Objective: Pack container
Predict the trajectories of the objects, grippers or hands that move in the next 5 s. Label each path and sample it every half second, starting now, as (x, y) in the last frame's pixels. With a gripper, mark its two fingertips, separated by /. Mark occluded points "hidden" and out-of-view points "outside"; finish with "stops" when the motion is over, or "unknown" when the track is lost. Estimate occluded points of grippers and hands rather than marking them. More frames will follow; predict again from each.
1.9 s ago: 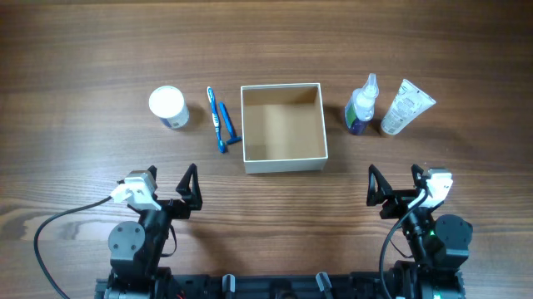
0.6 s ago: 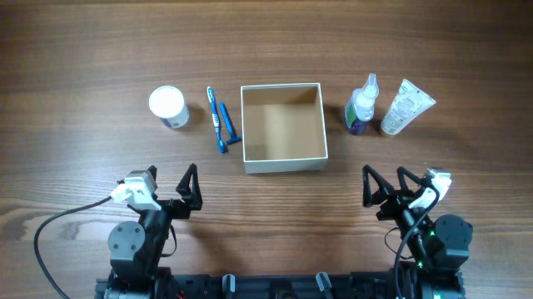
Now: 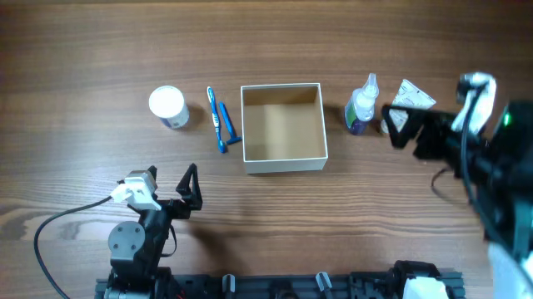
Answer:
clear pump bottle with purple liquid: (361, 105) (361, 105) (361, 105) (361, 105) (342, 101) (322, 96) (311, 98) (306, 100) stops
white squeeze tube: (406, 107) (406, 107) (406, 107) (406, 107) (406, 107) (406, 107) (406, 107) (406, 107) (394, 107) (365, 108) (336, 108)
right gripper: (385, 108)/(411, 110) (356, 107)/(363, 86) (353, 106)/(359, 88) (356, 106)/(367, 96) (339, 106)/(348, 91) (323, 105)/(329, 87) (307, 107)/(316, 90) (326, 106)/(331, 86) (389, 97)/(409, 103) (364, 101)/(377, 98) (339, 106)/(346, 93)

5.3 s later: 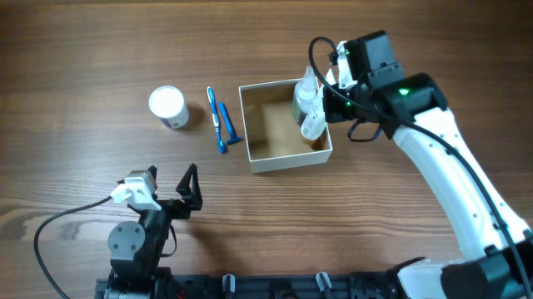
white squeeze tube: (319, 109) (314, 120) stops
round white jar: (169, 107) (169, 107) (169, 107) (169, 107) (169, 107) hidden hidden (281, 122) stops
blue and white toothbrush: (216, 120) (216, 120) (216, 120) (216, 120) (216, 120) hidden hidden (215, 120) (212, 121) (220, 120) (244, 116)
left gripper: (152, 167)/(194, 164) (152, 167)/(194, 164) (152, 155)/(193, 151) (152, 135)/(191, 127) (152, 114)/(189, 104) (195, 113)/(231, 112) (243, 115)/(277, 125) (262, 119)/(295, 128) (222, 121)/(248, 123) (209, 122)/(229, 119) (237, 118)/(250, 118)
right gripper: (324, 109)/(327, 91) (388, 102)/(403, 73) (413, 100)/(433, 67) stops

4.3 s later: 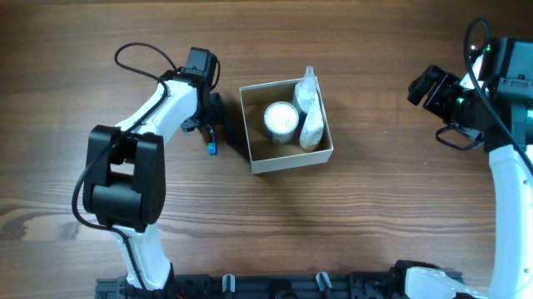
blue and white toothbrush: (210, 121) (234, 118) (258, 114) (257, 127) stops
blue razor: (229, 124) (229, 124) (229, 124) (229, 124) (227, 127) (215, 135) (260, 127) (262, 132) (264, 137) (266, 141) (266, 141)
left gripper: (198, 123)/(220, 120) (226, 120)/(242, 118) (253, 116)/(263, 117) (227, 117)/(245, 119) (212, 122)/(230, 116) (207, 129)/(217, 126) (254, 122)/(265, 123) (219, 143)/(239, 140) (183, 164)/(213, 157) (153, 179)/(191, 169) (153, 178)/(191, 169)

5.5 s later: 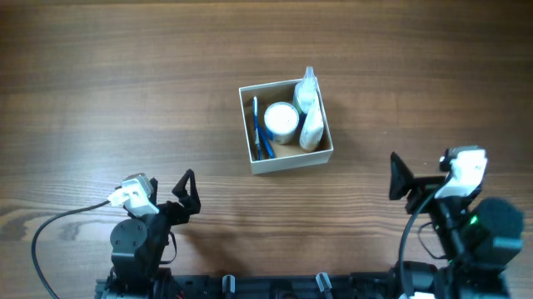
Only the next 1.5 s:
right gripper: (394, 154)/(447, 152) (365, 178)/(410, 173) stops

